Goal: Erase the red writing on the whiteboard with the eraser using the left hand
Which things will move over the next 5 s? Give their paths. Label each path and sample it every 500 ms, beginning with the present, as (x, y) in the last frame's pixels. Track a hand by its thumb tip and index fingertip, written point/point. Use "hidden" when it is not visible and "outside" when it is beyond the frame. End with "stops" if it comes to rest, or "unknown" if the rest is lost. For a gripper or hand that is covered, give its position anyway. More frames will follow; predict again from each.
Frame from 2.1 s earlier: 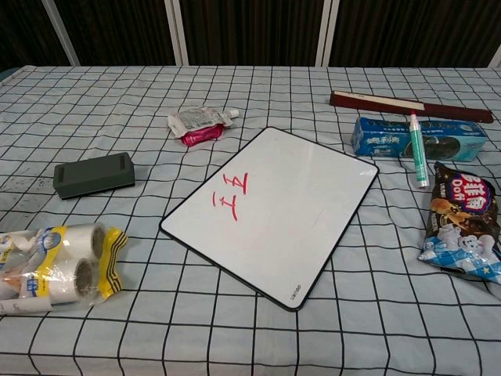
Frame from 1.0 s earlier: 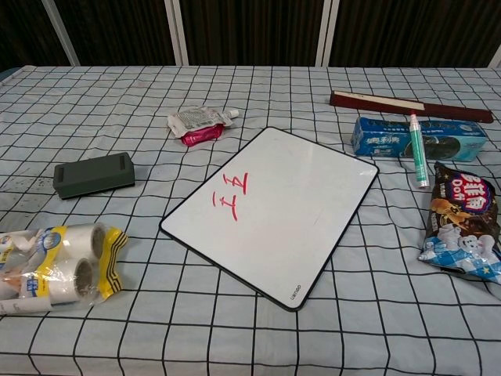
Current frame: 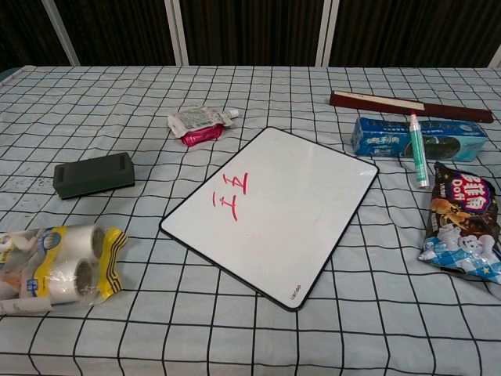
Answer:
dark gray whiteboard eraser: (95, 175) (95, 175) (95, 175) (95, 175) (97, 172) (97, 172) (98, 171) (104, 159) (133, 122) (194, 111) (238, 130)
left robot hand: outside (40, 144)/(56, 77) (70, 170)/(82, 130) (81, 183)/(91, 146) (83, 189)/(94, 156) (79, 186)/(92, 155) (87, 185)/(93, 156) (86, 173)/(98, 145) (106, 137)/(126, 106) (169, 124)/(190, 94) (216, 140)/(235, 113)

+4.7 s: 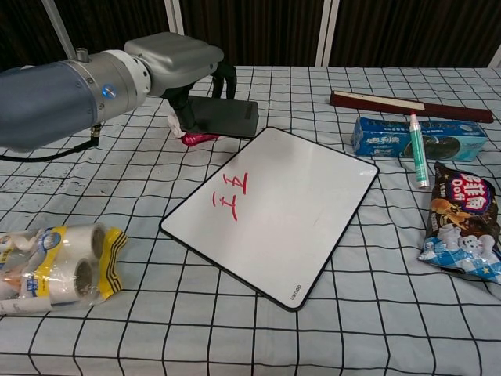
dark gray whiteboard eraser: (219, 117) (251, 139) (260, 162) (246, 174) (234, 192) (232, 200) (236, 178) (242, 159) (232, 117) (141, 114) (79, 133)
left robot hand: (196, 128)/(216, 99) (229, 148)/(248, 121) (240, 171)/(257, 145) (225, 185)/(243, 157) (213, 204)/(232, 173) (210, 211)/(231, 180) (217, 189)/(234, 160) (222, 170)/(239, 143) (211, 131)/(228, 99) (122, 128)/(139, 96) (62, 146)/(78, 116)

